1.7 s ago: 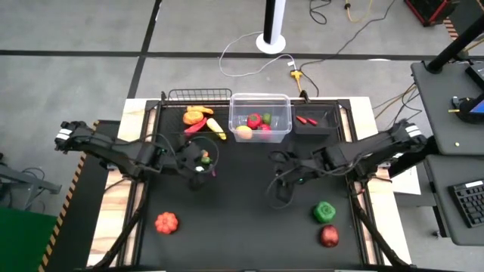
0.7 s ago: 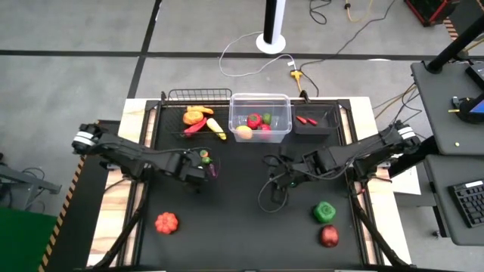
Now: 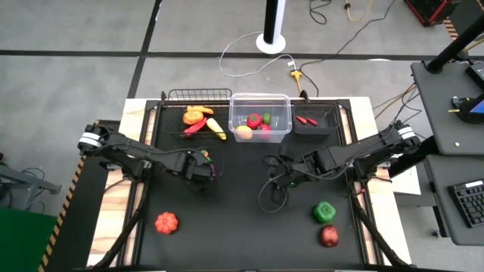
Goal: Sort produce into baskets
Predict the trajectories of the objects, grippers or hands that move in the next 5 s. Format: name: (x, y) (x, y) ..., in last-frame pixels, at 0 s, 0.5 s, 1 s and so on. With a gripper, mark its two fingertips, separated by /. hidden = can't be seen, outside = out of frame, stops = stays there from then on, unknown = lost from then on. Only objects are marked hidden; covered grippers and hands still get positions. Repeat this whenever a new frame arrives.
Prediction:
white garlic bulb: hidden hidden hidden hidden hidden (204, 145) (203, 122) (204, 104) (208, 105) (213, 108) (219, 112)
left gripper: (197, 178)/(196, 161) (197, 176)/(196, 162) (197, 174)/(196, 163) (198, 172)/(197, 162) (202, 164)/(200, 154) (205, 151)/(202, 141) (206, 127)/(201, 119) (208, 108)/(200, 102) (211, 110)/(204, 103) (214, 113)/(206, 103) (217, 116)/(206, 102)

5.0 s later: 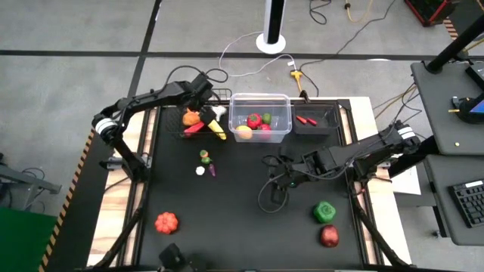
left gripper: (217, 116)/(206, 102) (211, 132)/(201, 117) (205, 147)/(196, 133) (200, 162)/(191, 148) (201, 163)/(190, 150) stops
right gripper: (269, 181)/(269, 163) (283, 192)/(280, 176) (296, 204)/(291, 188) (309, 215)/(302, 200) (317, 219)/(308, 204) (324, 222)/(313, 207) (327, 222)/(315, 206) stops

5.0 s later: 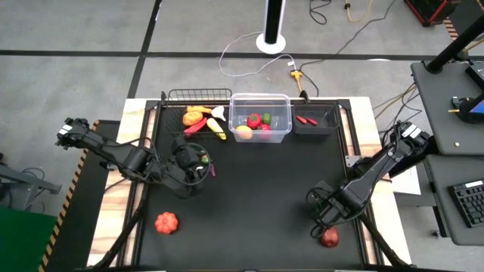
green bell pepper: (323, 211) (290, 187) (256, 163) (234, 138) (221, 119) (209, 112) (211, 115) (213, 117) (214, 120) (217, 123) (219, 124)
left gripper: (202, 163)/(189, 152) (200, 161)/(187, 149) (197, 158)/(185, 146) (194, 156)/(181, 145) (187, 158)/(175, 147) (179, 165)/(167, 153) (179, 167)/(168, 154) (179, 169)/(168, 155) (180, 170)/(169, 157) (181, 172)/(170, 158) (187, 184)/(179, 169)
right gripper: (327, 219)/(316, 206) (293, 195)/(287, 181) (259, 171)/(257, 156) (237, 145)/(238, 130) (223, 127)/(225, 112) (211, 119)/(214, 105) (212, 121)/(215, 108) (214, 124)/(216, 110) (215, 127)/(217, 112) (216, 128)/(218, 111) (225, 131)/(228, 113)

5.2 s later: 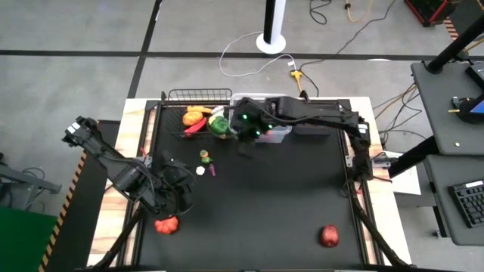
left gripper: (191, 191)/(184, 175) (187, 205)/(187, 187) (179, 214)/(183, 199) (171, 224)/(179, 210) (170, 226)/(178, 212) (179, 224)/(185, 209) (186, 216)/(191, 201) (192, 207)/(197, 191) stops
right gripper: (231, 133)/(234, 115) (253, 153)/(253, 136) (264, 170)/(263, 152) (275, 186)/(273, 169) (294, 207)/(289, 190) (315, 228)/(307, 214) (324, 237)/(314, 223) (329, 242)/(318, 229) (333, 244)/(321, 229) stops

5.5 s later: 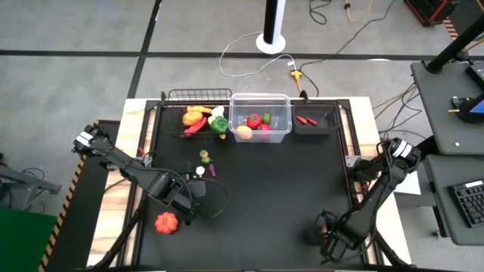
dark red apple: (329, 236) (327, 233) (283, 188) (261, 129) (260, 104) (265, 109) (266, 113) (267, 114) (271, 119) stops
left gripper: (193, 206)/(198, 190) (193, 206)/(198, 190) (198, 205)/(201, 189) (207, 201)/(207, 185) (211, 201)/(209, 185) (212, 205)/(211, 188) (213, 206)/(212, 190) (213, 206)/(212, 190) (213, 206)/(212, 190) (212, 206)/(212, 189) (209, 205)/(212, 188)
right gripper: (334, 243)/(322, 230) (332, 240)/(321, 227) (287, 195)/(282, 180) (262, 136)/(264, 121) (257, 111)/(264, 98) (261, 115)/(270, 102) (262, 119)/(271, 107) (262, 119)/(271, 107) (261, 120)/(272, 105) (263, 128)/(274, 112) (269, 142)/(276, 125)

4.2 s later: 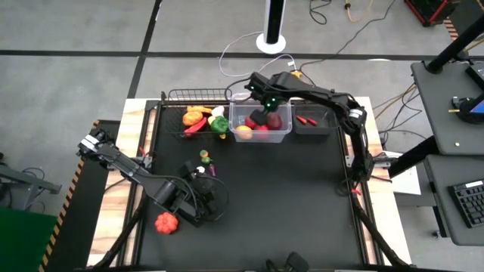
small white cauliflower: (200, 171) (200, 171) (200, 171) (200, 171) (200, 171) (200, 171) (200, 171) (200, 168) (202, 167) (209, 168) (222, 171)
left gripper: (213, 206)/(212, 190) (211, 205)/(212, 189) (208, 204)/(212, 188) (206, 202)/(211, 186) (203, 193)/(206, 177) (200, 178)/(199, 164) (200, 176)/(199, 165) (199, 172)/(198, 167) (200, 170)/(199, 165) (206, 171)/(205, 167) (218, 174)/(218, 169)
right gripper: (260, 120)/(272, 104) (266, 134)/(274, 117) (271, 148)/(277, 131) (274, 161)/(276, 143) (267, 170)/(268, 152) (262, 173)/(263, 155) (261, 175)/(261, 156) (260, 175)/(260, 156) (260, 175)/(260, 156) (257, 179)/(256, 160) (248, 189)/(247, 168)

